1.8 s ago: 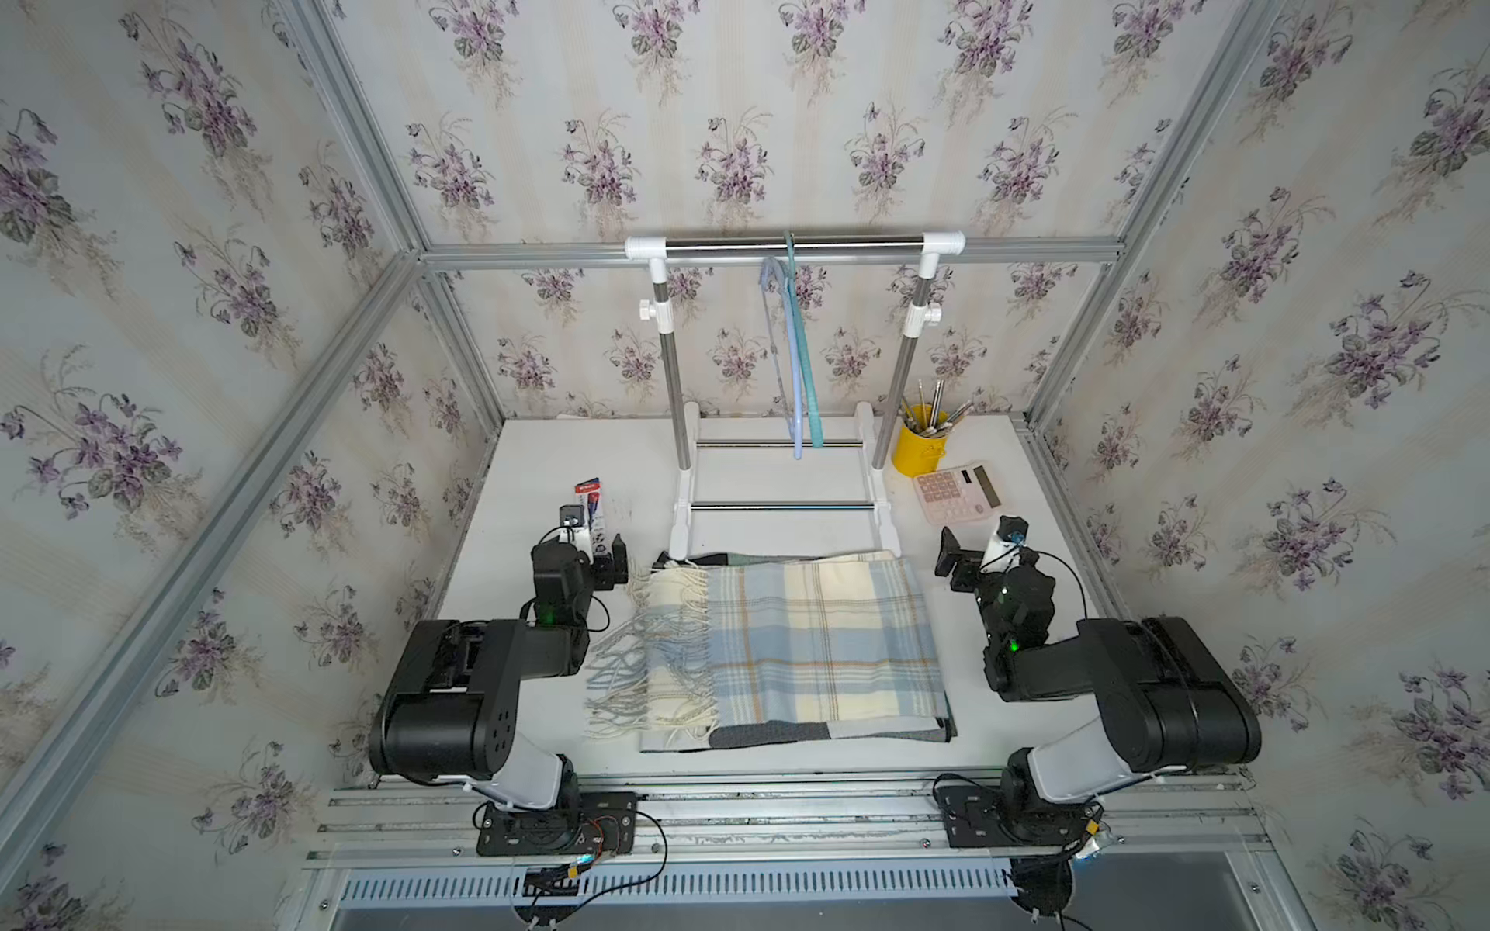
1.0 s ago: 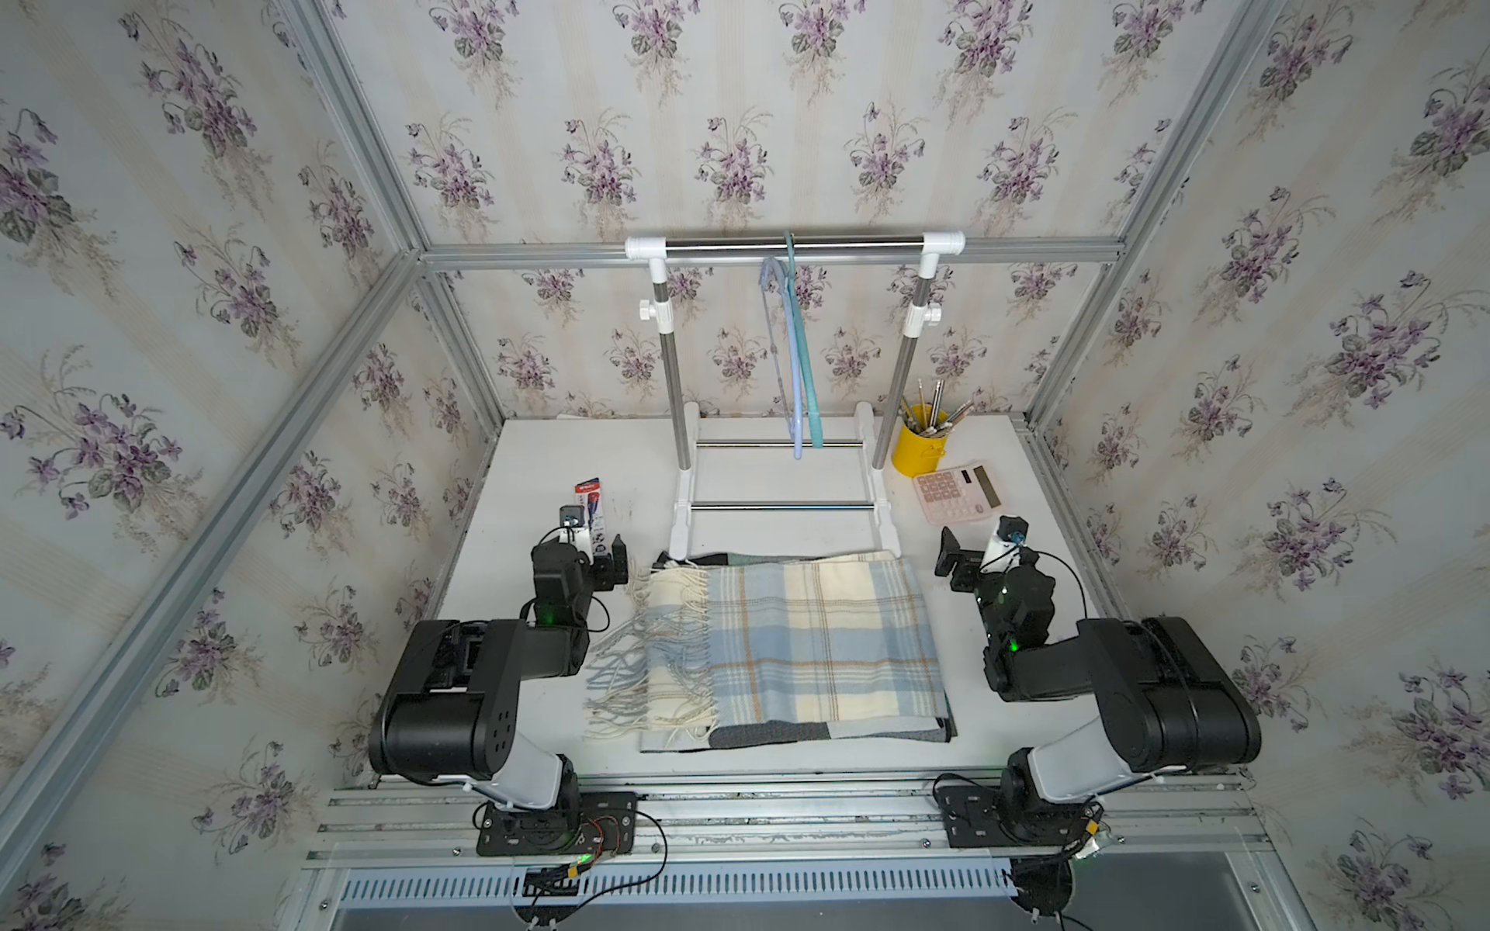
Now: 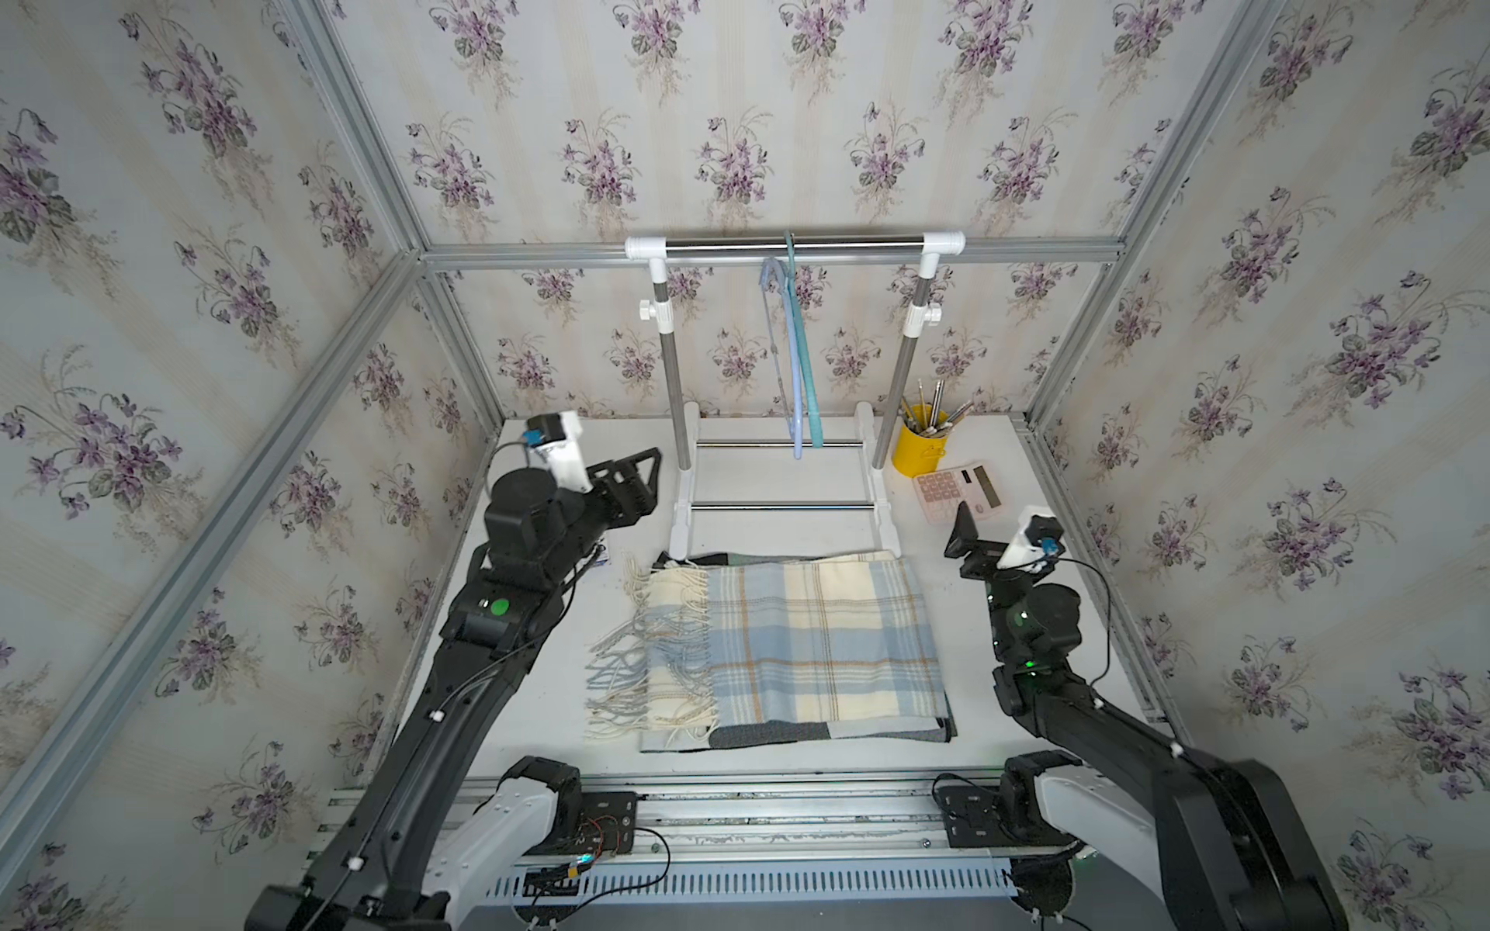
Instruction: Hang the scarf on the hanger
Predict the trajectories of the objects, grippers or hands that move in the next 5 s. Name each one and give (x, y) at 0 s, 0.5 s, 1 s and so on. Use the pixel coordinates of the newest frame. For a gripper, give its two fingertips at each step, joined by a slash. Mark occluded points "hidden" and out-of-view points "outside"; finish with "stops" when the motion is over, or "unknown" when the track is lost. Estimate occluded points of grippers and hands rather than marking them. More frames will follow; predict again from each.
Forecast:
robot's left gripper: (619, 464)/(659, 454) (784, 403)/(828, 408) (769, 389)/(797, 396) (755, 398)/(783, 405) (774, 390)/(800, 396) (801, 386)/(826, 388) (699, 482)/(731, 487) (677, 515)/(708, 519) stops
robot's right gripper: (964, 504)/(1028, 513) (942, 509)/(991, 513) (926, 520)/(970, 522) (922, 523)/(964, 527) (918, 526)/(960, 529) (917, 516)/(953, 517) (869, 408)/(901, 386) (811, 380)/(836, 369) (813, 387)/(838, 376) (822, 381)/(841, 372) (825, 380)/(833, 376)

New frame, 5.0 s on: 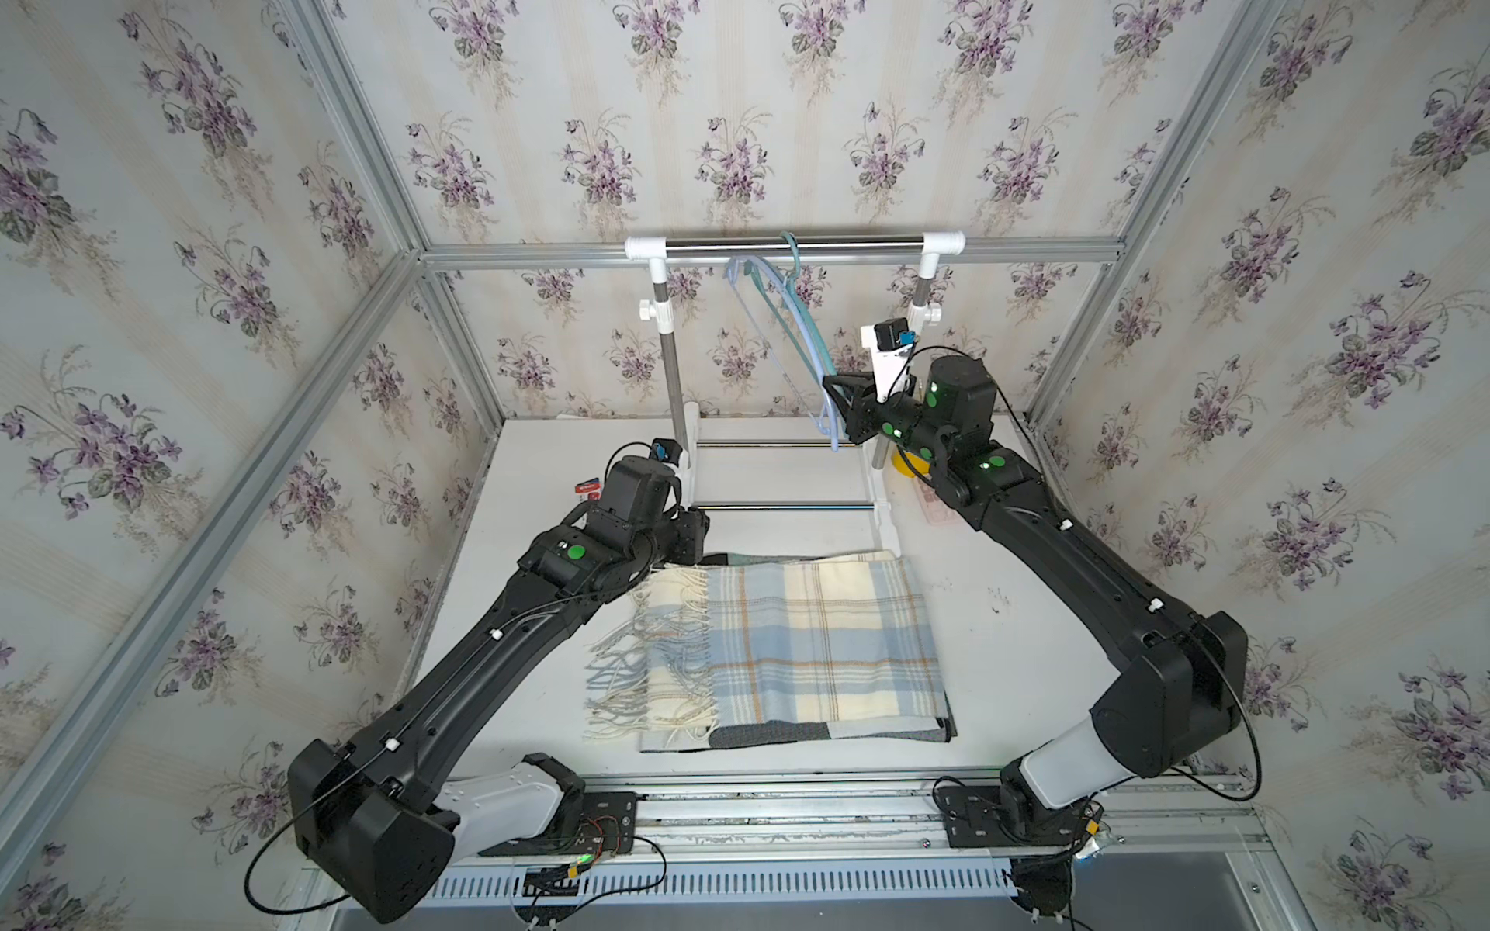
teal hanger: (794, 326) (794, 324) (803, 322) (817, 322) (828, 319) (820, 316) (829, 326) (848, 332) (847, 338) (841, 366) (853, 459)
lavender hanger: (787, 335) (787, 335) (792, 338) (802, 340) (814, 338) (809, 335) (818, 339) (840, 336) (838, 339) (817, 344) (812, 344)
robot's right gripper: (825, 380)/(833, 376) (828, 378)/(834, 376) (829, 380)/(835, 377) (845, 378)/(851, 376) (848, 374)/(854, 372) (852, 374)/(858, 370) (852, 381)/(859, 378) (862, 394)/(868, 390) (860, 395)/(867, 392) (859, 428)/(865, 425) (886, 491)/(891, 490)

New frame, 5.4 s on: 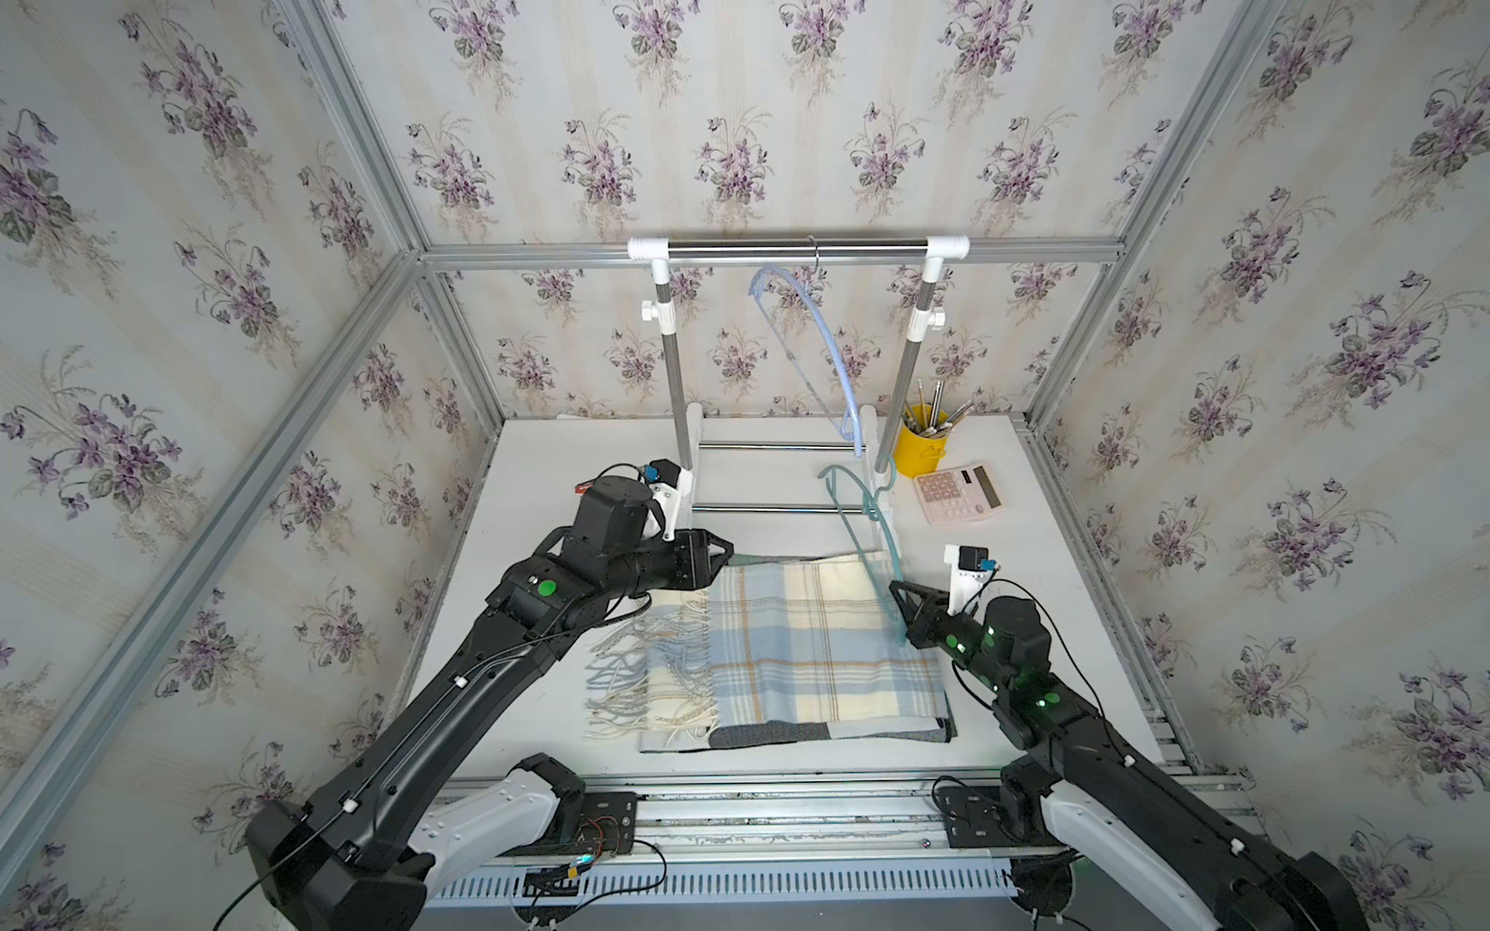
teal hanger: (866, 545) (834, 582) (834, 594) (828, 595) (802, 602) (786, 606) (789, 621) (788, 642) (786, 644) (778, 644) (766, 642)
blue and cream plaid scarf: (773, 647) (773, 647) (773, 647) (773, 647) (773, 647) (773, 647) (773, 647) (772, 646) (758, 645) (741, 647) (726, 652)
robot's left gripper: (709, 550)/(733, 550) (790, 548)/(814, 549) (830, 528)/(861, 529) (847, 534)/(849, 534) (812, 543)/(816, 543) (772, 537)/(775, 537) (758, 575)/(761, 574) (757, 586)/(760, 585) (754, 592)/(757, 592) (743, 599)/(745, 598) (742, 595)/(745, 594)
robot's right gripper: (892, 585)/(897, 584) (859, 643)/(864, 641) (849, 654)/(854, 651) (849, 654)/(854, 652) (831, 664)/(855, 645) (838, 651)/(867, 627) (877, 626)/(920, 630) (901, 627)/(933, 634) (864, 617)/(867, 617) (775, 650)/(777, 650) (752, 644)/(756, 645)

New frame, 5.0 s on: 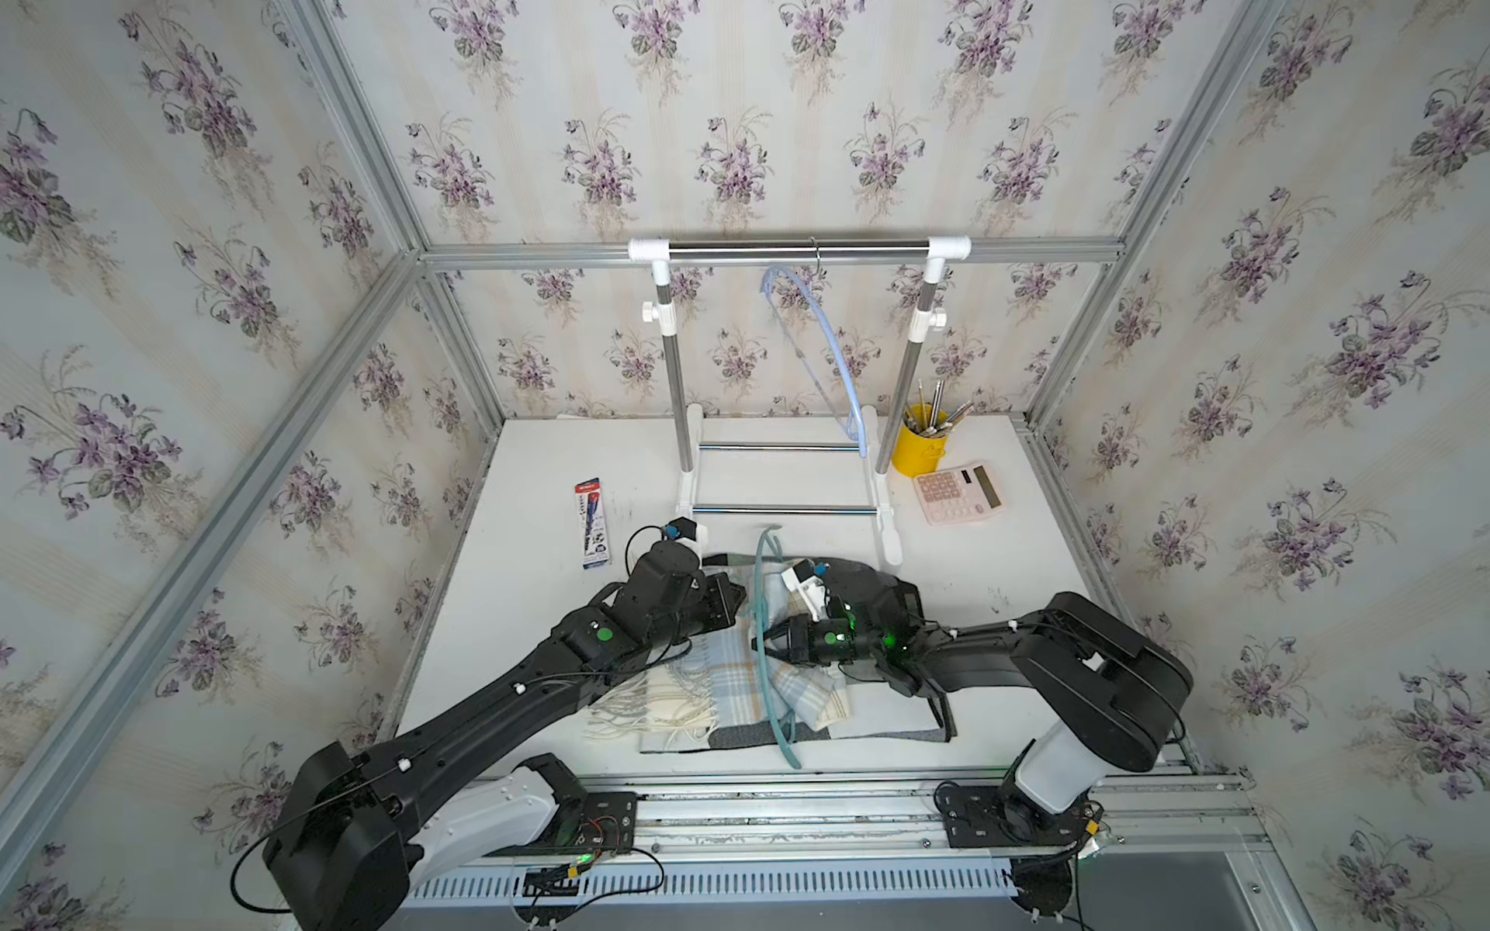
teal hanger: (766, 642) (768, 647) (777, 654) (783, 654) (784, 654) (792, 656) (806, 658) (810, 656) (814, 654) stops
robot's left gripper: (742, 595)/(745, 594) (738, 594)/(741, 593) (753, 600)/(756, 599) (757, 598)/(760, 597) (758, 600)/(761, 600) (768, 594)/(771, 593) (813, 588)/(819, 586) (822, 594)/(834, 592) (813, 591)/(825, 590) (806, 588)/(814, 588) (757, 612)/(775, 613)
robot's right gripper: (752, 644)/(756, 645) (781, 598)/(787, 598) (757, 622)/(758, 622) (796, 608)/(803, 607) (781, 699)/(783, 698) (784, 647)/(795, 644) (813, 613)/(837, 612) (833, 606)/(853, 609) (841, 597)/(860, 603) stops

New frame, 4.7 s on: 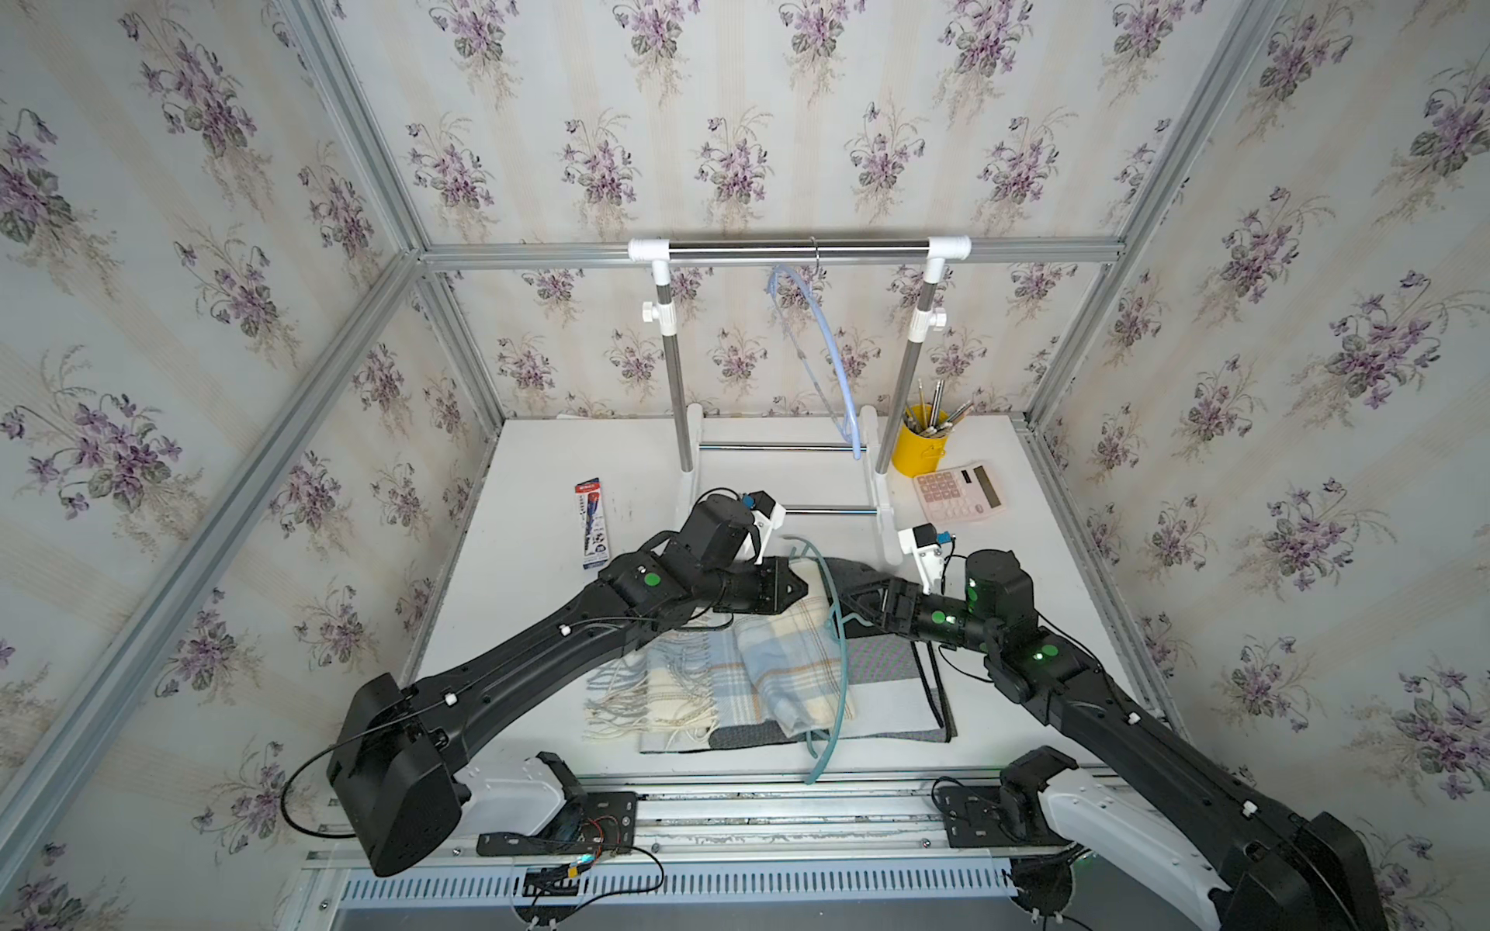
teal hanger: (822, 652) (823, 652) (822, 648) (813, 635) (806, 643) (809, 638) (813, 603) (815, 579) (817, 572) (817, 570) (816, 557)
blue and cream plaid scarf: (729, 652) (729, 652) (728, 650) (724, 645) (714, 646) (714, 646) (720, 628) (730, 615) (746, 611) (755, 608) (755, 602)
robot's left gripper: (802, 590)/(807, 590) (737, 641)/(761, 641) (756, 660)/(764, 660) (737, 611)/(738, 611) (688, 624)/(688, 624) (669, 643)/(670, 643) (676, 621)/(677, 621) (678, 611)/(678, 611) (687, 636)/(688, 636) (708, 640)/(709, 640) (714, 631)/(714, 631)
robot's right gripper: (841, 594)/(859, 601) (856, 605)/(863, 607) (857, 610)/(859, 611) (843, 581)/(846, 582) (837, 599)/(840, 600) (838, 596)/(841, 597) (844, 549)/(847, 551) (857, 504)/(859, 506) (851, 499)/(854, 501) stops

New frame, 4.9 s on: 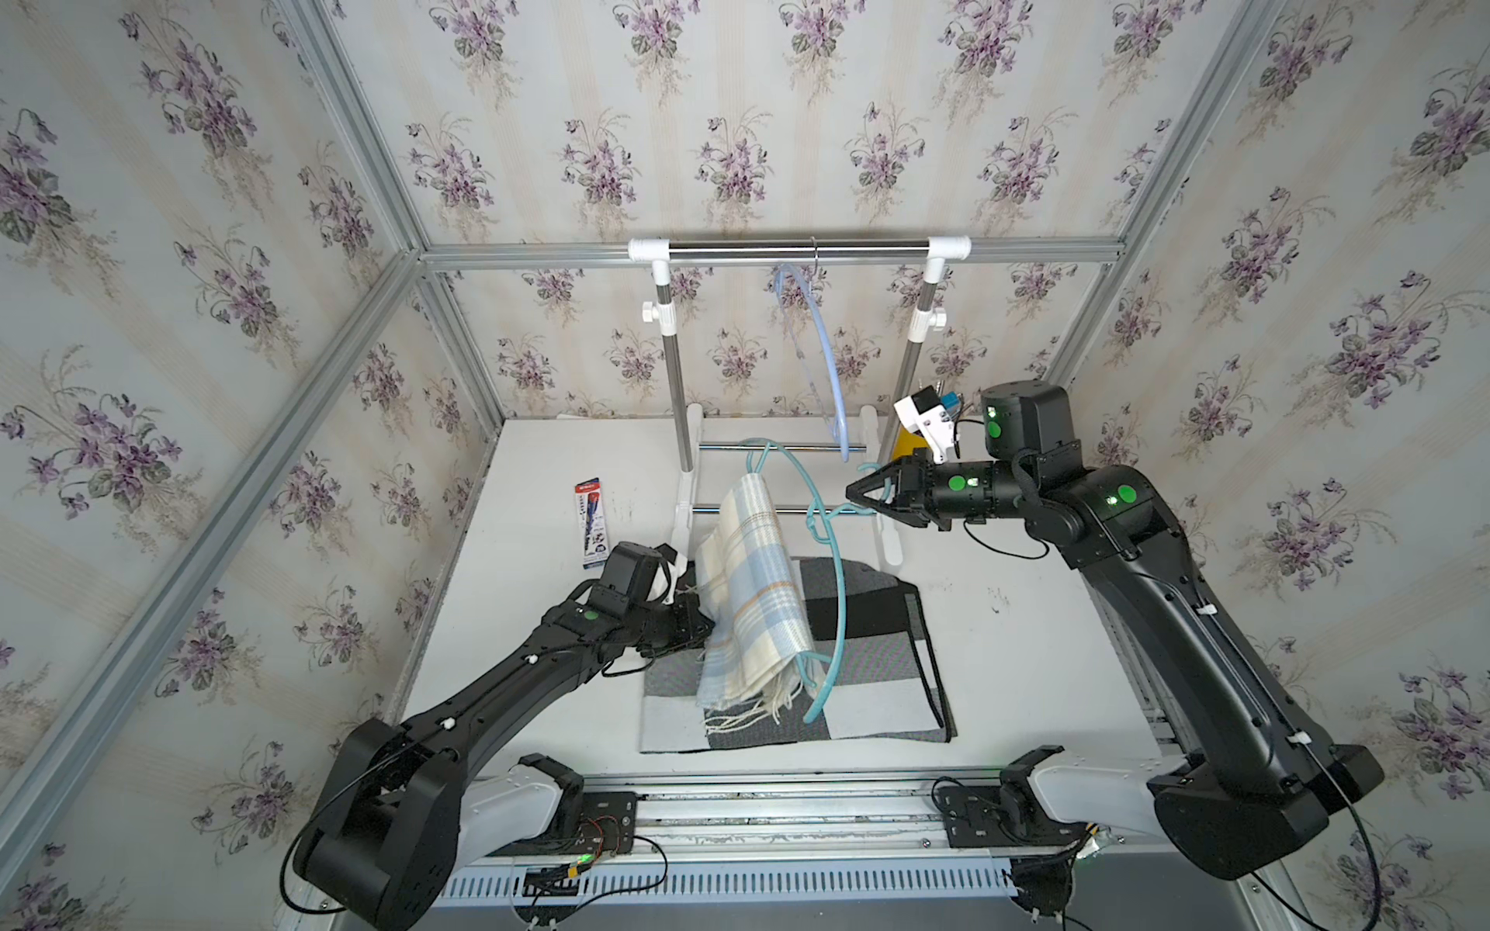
teal hanger: (815, 559) (819, 552) (817, 559) (816, 559) (811, 555) (792, 548) (796, 532) (778, 467) (752, 391) (740, 365) (729, 347)
blue and cream plaid scarf: (754, 603) (759, 600) (764, 603) (772, 600) (772, 596) (763, 583) (798, 563) (788, 515) (764, 461) (753, 443) (752, 428)
robot's left gripper: (714, 630)/(714, 630) (717, 633)/(717, 632) (715, 638)/(723, 635) (673, 579)/(698, 577) (813, 599)/(840, 616) (824, 604)/(827, 606) (817, 601)/(821, 603) (781, 509)/(784, 509) (778, 400)/(779, 399) (765, 356)/(766, 354) (756, 357)/(757, 355)
robot's right gripper: (848, 492)/(851, 494) (849, 480)/(851, 482) (849, 488)/(852, 490) (849, 486)/(852, 488) (839, 489)/(843, 491) (832, 490)/(836, 491) (823, 486)/(853, 476) (870, 489)/(898, 453) (869, 511)/(894, 476) (861, 540)/(883, 510) (855, 527)/(880, 500)

